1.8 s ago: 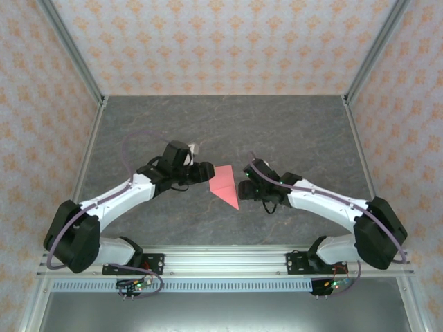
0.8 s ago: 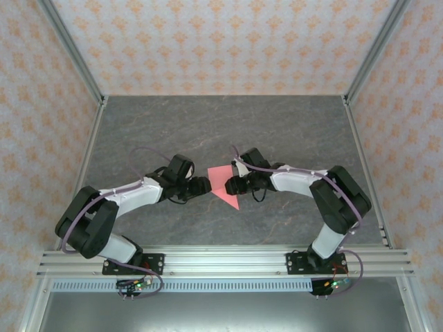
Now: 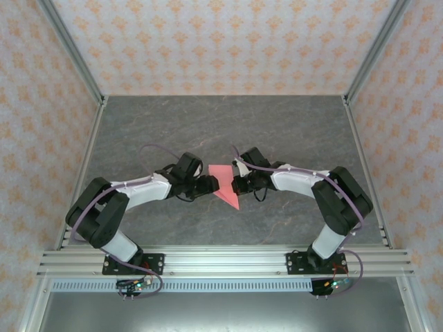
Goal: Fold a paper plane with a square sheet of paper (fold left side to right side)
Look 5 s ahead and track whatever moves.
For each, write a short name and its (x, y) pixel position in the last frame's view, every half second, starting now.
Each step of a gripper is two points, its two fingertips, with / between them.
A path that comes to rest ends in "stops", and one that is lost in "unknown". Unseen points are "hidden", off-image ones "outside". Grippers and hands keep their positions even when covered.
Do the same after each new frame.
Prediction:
robot's left gripper: (205, 192)/(217, 188) (216, 186)/(221, 184) (218, 185)/(221, 184) (220, 180)/(224, 178) (219, 180)/(224, 178) (208, 180)/(220, 175) (198, 179)/(208, 174) (216, 185)/(224, 181) (221, 185)/(230, 181) stops
robot's right gripper: (234, 188)/(234, 188) (234, 188)/(235, 188) (231, 193)/(240, 189) (229, 202)/(237, 198) (229, 200)/(234, 198) (230, 197)/(231, 197) (230, 198)/(231, 197) (231, 197)/(233, 197) (231, 197)/(233, 197) (231, 198)/(233, 198) (232, 190)/(237, 190)

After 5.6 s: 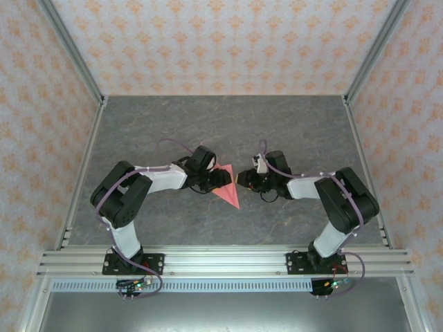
robot's left gripper: (221, 186)/(230, 182) (221, 186)/(230, 182) (221, 186)/(230, 182) (221, 186)/(230, 182) (221, 186)/(230, 182) (221, 186)/(230, 182) (221, 186)/(230, 182) (221, 186)/(230, 182) (218, 184)/(228, 180) (223, 178)/(227, 176) (224, 177)/(228, 175)

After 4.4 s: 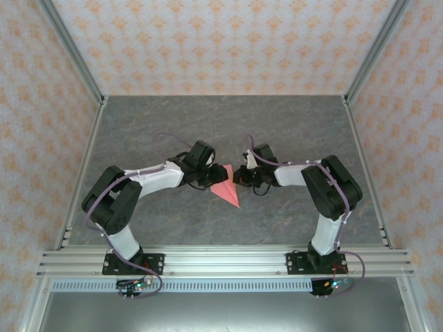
robot's right gripper: (233, 181)/(233, 181) (233, 181)/(233, 181) (233, 181)/(234, 181) (235, 179)/(238, 180) (230, 192)/(233, 193) (230, 197)/(233, 198) (233, 200)/(236, 201) (234, 201)/(238, 202) (235, 204)/(238, 204) (238, 211)/(240, 211) (239, 200)/(239, 200)

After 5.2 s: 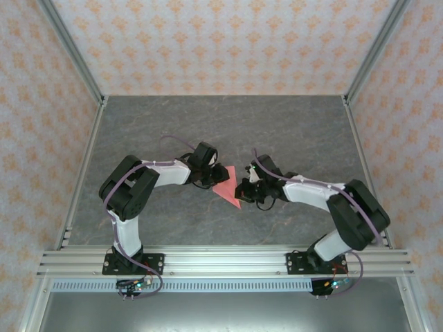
robot's left gripper: (224, 180)/(227, 178) (224, 180)/(228, 178) (228, 184)/(229, 184) (232, 192)/(233, 192) (233, 193)/(234, 193) (233, 193)/(233, 193) (230, 191)/(230, 191) (227, 185)/(227, 185) (226, 181)/(226, 181) (221, 172)/(221, 172) (216, 164)/(216, 164)

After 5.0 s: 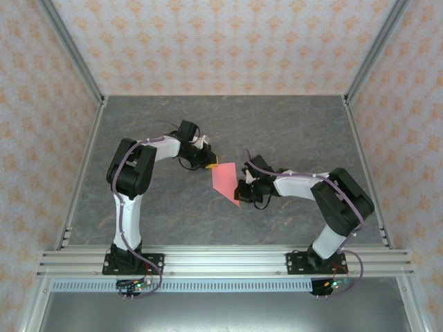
pink folded paper: (226, 181) (226, 181) (228, 183) (228, 183) (228, 183) (228, 183) (228, 183) (229, 182) (229, 181) (229, 178) (229, 159)
robot's left gripper: (216, 164)/(216, 164) (191, 152)/(194, 150) (206, 177)/(214, 173) (218, 174)/(224, 171) (221, 175)/(228, 172) (213, 170)/(223, 166) (211, 176)/(221, 172) (215, 180)/(225, 175) (224, 176)/(232, 172) (230, 173)/(231, 172) (230, 149)/(230, 149)
robot's right gripper: (238, 200)/(238, 200) (238, 199)/(238, 199) (249, 177)/(262, 179) (259, 185)/(274, 188) (259, 185)/(274, 189) (235, 181)/(248, 181) (233, 183)/(237, 183) (237, 181)/(237, 181) (239, 180)/(239, 180) (240, 175)/(247, 175) (256, 163)/(269, 171)

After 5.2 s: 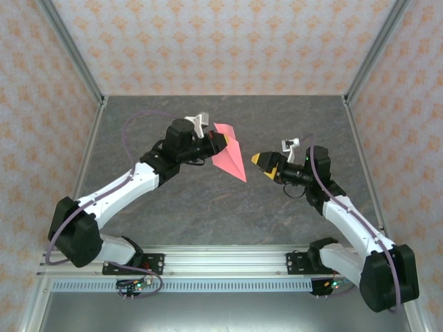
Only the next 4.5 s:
pink folded paper: (229, 151) (234, 149) (237, 151) (239, 156) (235, 163) (230, 172) (231, 181) (231, 181) (232, 182) (227, 181)
robot's left gripper: (228, 140)/(228, 140) (233, 136)/(233, 136) (234, 139)/(234, 139) (194, 145)/(208, 140) (135, 157)/(151, 149) (126, 161)/(144, 152) (144, 161)/(163, 154) (195, 168)/(212, 163) (219, 176)/(228, 172) (223, 171)/(223, 171)
robot's right gripper: (253, 159)/(260, 167) (240, 162)/(243, 169) (242, 163)/(242, 165) (248, 169)/(248, 169) (242, 175)/(243, 175) (238, 182)/(239, 181) (225, 200)/(238, 185) (249, 178)/(274, 177) (256, 179)/(275, 185) (253, 173)/(269, 177)

